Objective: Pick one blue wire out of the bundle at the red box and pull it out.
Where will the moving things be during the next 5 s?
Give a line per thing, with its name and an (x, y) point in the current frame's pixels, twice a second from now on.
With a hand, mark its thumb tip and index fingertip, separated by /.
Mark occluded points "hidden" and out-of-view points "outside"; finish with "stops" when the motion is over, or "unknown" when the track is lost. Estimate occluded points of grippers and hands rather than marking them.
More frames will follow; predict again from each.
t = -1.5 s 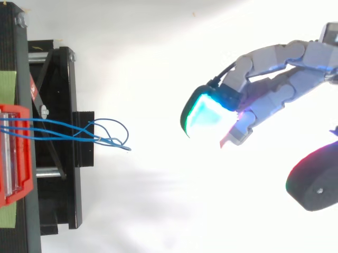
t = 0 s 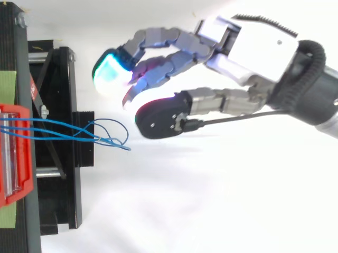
blue wire: (69, 126) (69, 126) (69, 126) (69, 127) (70, 128) (70, 128) (69, 126) (70, 128) (70, 132) (71, 138) (73, 145)
blue wire: (67, 137) (67, 137) (67, 137) (67, 138) (67, 139) (67, 139) (67, 137) (67, 138) (67, 142) (67, 149) (69, 154)
blue wire: (66, 139) (66, 139) (66, 140) (66, 142) (66, 146) (66, 147) (66, 143) (66, 143) (66, 147) (66, 154) (68, 159)
robot hand with glowing fingertips: (133, 115)/(104, 94) (119, 137)/(96, 115) (104, 158)/(89, 136) (94, 171)/(84, 151) (91, 172)/(81, 157) (88, 169)/(79, 159) (91, 155)/(81, 148) (93, 146)/(85, 146) (92, 152)/(84, 155) (90, 160)/(83, 163) (92, 168)/(84, 168)

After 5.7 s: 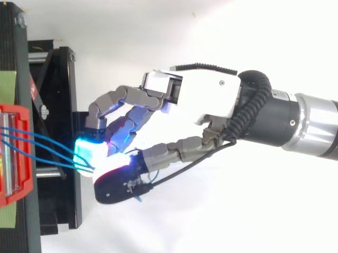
blue wire: (77, 155) (79, 150) (79, 146) (79, 150) (79, 151) (79, 150) (81, 152) (80, 153) (82, 154) stops
blue wire: (71, 161) (72, 159) (72, 157) (72, 161) (72, 162) (72, 162) (72, 164) (72, 165) (69, 166) (65, 166) (64, 167)
robot hand with glowing fingertips: (95, 178)/(87, 176) (92, 172)/(86, 174) (91, 171)/(88, 169) (95, 175)/(90, 176) (93, 170)/(88, 175) (92, 167)/(87, 174) (91, 175)/(88, 176) (91, 171)/(86, 175) (93, 176)/(88, 177) (95, 184)/(91, 179) (95, 180)/(90, 180)

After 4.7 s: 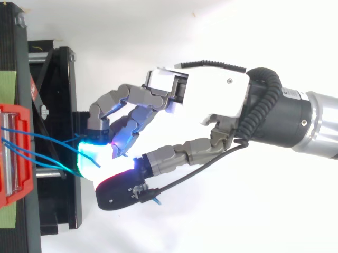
blue wire: (83, 155) (83, 156) (89, 166) (95, 157) (102, 148) (105, 145) stops
robot hand with glowing fingertips: (96, 186)/(92, 180) (95, 176)/(89, 180) (108, 187)/(102, 190) (130, 178)/(124, 184) (152, 170)/(145, 178) (161, 166)/(154, 176) (161, 165)/(154, 176) (161, 164)/(154, 176) stops

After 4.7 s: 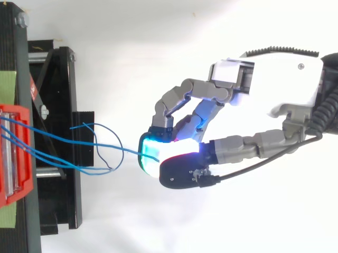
robot hand with glowing fingertips: (160, 163)/(153, 176) (160, 162)/(153, 176) (161, 160)/(153, 176) (160, 161)/(153, 176) (160, 162)/(154, 176) (160, 166)/(154, 177) (162, 177)/(156, 178) (162, 175)/(156, 178) stops

